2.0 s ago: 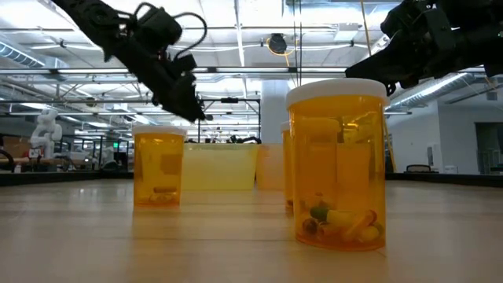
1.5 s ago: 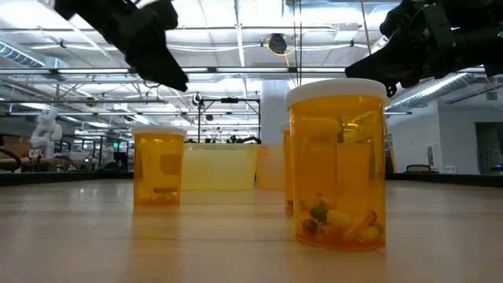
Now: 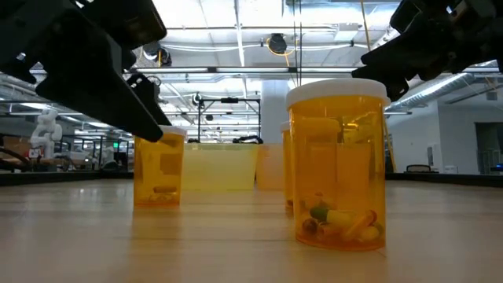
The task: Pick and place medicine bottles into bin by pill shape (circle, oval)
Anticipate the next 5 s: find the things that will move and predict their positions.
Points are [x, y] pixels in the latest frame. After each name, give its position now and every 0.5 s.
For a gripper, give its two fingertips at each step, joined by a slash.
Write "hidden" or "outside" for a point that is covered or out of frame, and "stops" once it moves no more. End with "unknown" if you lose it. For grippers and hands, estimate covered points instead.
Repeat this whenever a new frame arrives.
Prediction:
amber pill bottle with white cap: [159, 166] [163, 159] [181, 138] [208, 98] [218, 91] [226, 123] [229, 141] hidden hidden hidden hidden
robot's left gripper: [180, 144]/[161, 139] [182, 152]/[167, 148] [195, 143]/[183, 140] [221, 80]/[217, 73] [228, 81]/[229, 77] [230, 120]/[233, 117] [235, 149]/[240, 149] [226, 157]/[232, 159] [225, 158]/[232, 159] [226, 146]/[236, 147] [229, 114]/[237, 111]
robot's right gripper: [360, 61]/[352, 74] [360, 62]/[353, 76] [362, 67]/[354, 79] [346, 76]/[343, 82] [339, 83]/[338, 87] [339, 86]/[338, 89] stops

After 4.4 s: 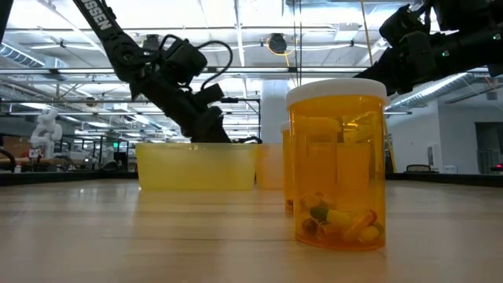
amber pill bottle with white cap: [338, 164] [338, 164] [338, 164] [338, 164] [338, 164] [338, 164] [330, 164] [313, 164] [304, 164] stops
robot's left gripper: [226, 152]/[236, 153] [231, 118]/[239, 115] [231, 99]/[234, 95] [224, 84]/[223, 73] [212, 66]/[206, 47] [207, 38]/[195, 9] [202, 9]/outside outside [282, 64]/[295, 13] [289, 104]/[310, 61] [286, 130]/[309, 111]
robot's right gripper: [340, 87]/[339, 91] [341, 86]/[339, 91] [350, 81]/[345, 91] [389, 85]/[380, 101] [416, 46]/[399, 71] [383, 52]/[363, 80] [405, 147]/[373, 163] [346, 162]/[334, 174] [420, 64]/[388, 97] [446, 70]/[411, 94] [417, 70]/[391, 89]

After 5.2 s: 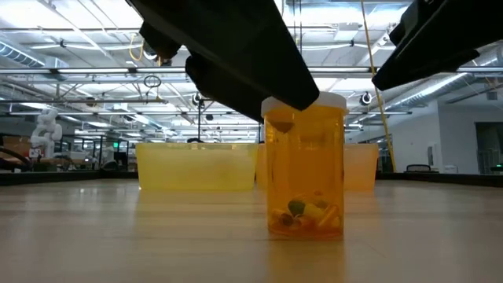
amber pill bottle with white cap: [305, 165] [305, 165] [304, 165] [305, 110] [241, 28] [213, 22] [202, 73] [195, 136] [192, 149] hidden hidden
robot's left gripper: [290, 129]/[310, 107] [308, 133]/[338, 114] [311, 132]/[330, 119] [316, 89]/[330, 67] [253, 13]/outside [222, 5]/outside [210, 62]/[213, 62] [200, 127]/[205, 128] [192, 145]/[198, 146] [193, 148]/[199, 150] [198, 141]/[205, 143]
robot's right gripper: [400, 69]/[379, 86] [400, 69]/[379, 86] [400, 69]/[379, 86] [400, 69]/[379, 85] [373, 83]/[355, 91] [331, 81]/[323, 84] [338, 67]/[330, 71] [325, 104]/[321, 104] [310, 111]/[309, 110] stops

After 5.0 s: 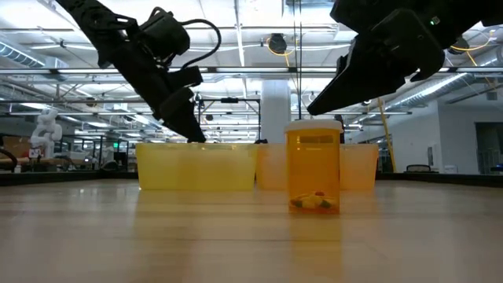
robot's left gripper: [198, 141]/[205, 143] [200, 120]/[204, 118] [203, 87]/[202, 77] [215, 50]/[213, 36] [256, 51]/[252, 31] [282, 95]/[278, 78] [299, 100]/[301, 69] [307, 126]/[312, 107] [313, 136]/[317, 126] [315, 145]/[318, 141] [319, 142]/[322, 139]
robot's right gripper: [310, 112]/[309, 112] [328, 118]/[322, 124] [354, 130]/[344, 139] [354, 166]/[344, 173] [368, 203]/[353, 202] [382, 198]/[364, 197] [376, 195]/[359, 193] [370, 193]/[356, 191] [368, 192]/[354, 190] [365, 188]/[350, 187] [364, 188]/[350, 187]

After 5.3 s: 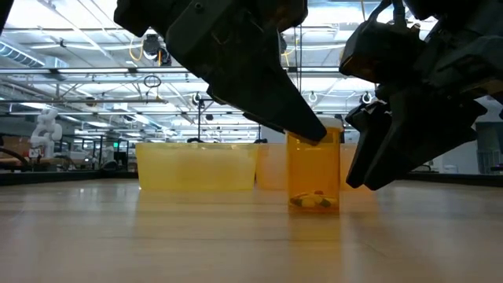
amber pill bottle with white cap: [314, 165] [269, 100] [225, 55] [221, 91] [220, 121] [217, 145] hidden hidden hidden hidden hidden
robot's left gripper: [319, 141]/[322, 138] [285, 87]/[280, 76] [233, 39]/[231, 33] [223, 74]/[227, 74] [223, 120]/[228, 118] [217, 142]/[221, 141] [221, 157]/[225, 158] [221, 157]/[227, 157] [222, 125]/[228, 122] [220, 96]/[222, 88] [220, 92]/[221, 83]
robot's right gripper: [364, 188]/[350, 187] [363, 186]/[349, 186] [356, 181]/[344, 181] [349, 175]/[338, 176] [352, 172]/[340, 173] [350, 170]/[338, 171] [349, 172]/[337, 172] [349, 172]/[337, 172] [390, 104]/[373, 121] outside/[494, 90] outside

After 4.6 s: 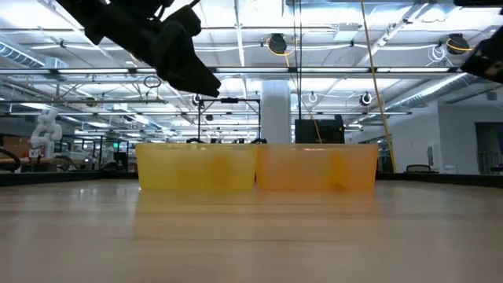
amber pill bottle with white cap: hidden hidden [350, 200] [218, 211] [228, 211] [239, 211] [265, 207] [315, 196] [344, 189] [343, 187] [342, 184]
robot's left gripper: [220, 95]/[221, 87] [222, 89]/[223, 80] [223, 77]/[215, 60] [183, 49]/[107, 23] [122, 94]/outside [212, 110]/[32, 196] [294, 91]/[134, 172] [274, 168]/[164, 231] [289, 169]/[206, 215] [300, 174]/[272, 200] [295, 177]/[283, 195]
robot's right gripper: outside outside outside outside outside outside outside outside outside [472, 117]/[446, 137] [428, 121]/[386, 140]

